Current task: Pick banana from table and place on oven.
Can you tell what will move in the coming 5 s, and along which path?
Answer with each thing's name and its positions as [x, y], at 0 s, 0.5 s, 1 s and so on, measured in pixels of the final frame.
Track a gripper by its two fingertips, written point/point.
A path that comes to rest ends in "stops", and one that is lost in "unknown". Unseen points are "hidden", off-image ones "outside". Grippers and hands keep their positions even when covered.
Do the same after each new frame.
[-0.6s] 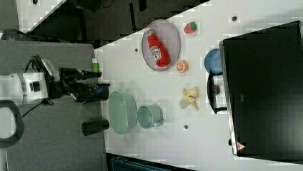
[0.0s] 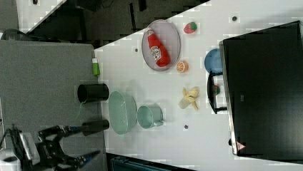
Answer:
peeled plush banana: [190, 98] [190, 98] [190, 98] [190, 98] [190, 97] [191, 93] [187, 93] [184, 93] [185, 91] [185, 91] hidden
black robot gripper: [88, 127]/[100, 152] [128, 108]/[139, 128] [160, 94]/[170, 111] [171, 96]/[181, 111] [179, 98]/[189, 110] [184, 99]/[190, 104] [164, 95]/[168, 99] [138, 88]/[142, 93] [139, 84]/[144, 91] [203, 96]/[209, 105] [233, 100]/[240, 109]

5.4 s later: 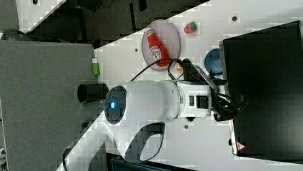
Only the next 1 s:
black robot gripper: [235, 98]/[244, 105] [174, 89]/[181, 99] [112, 79]/[118, 93]

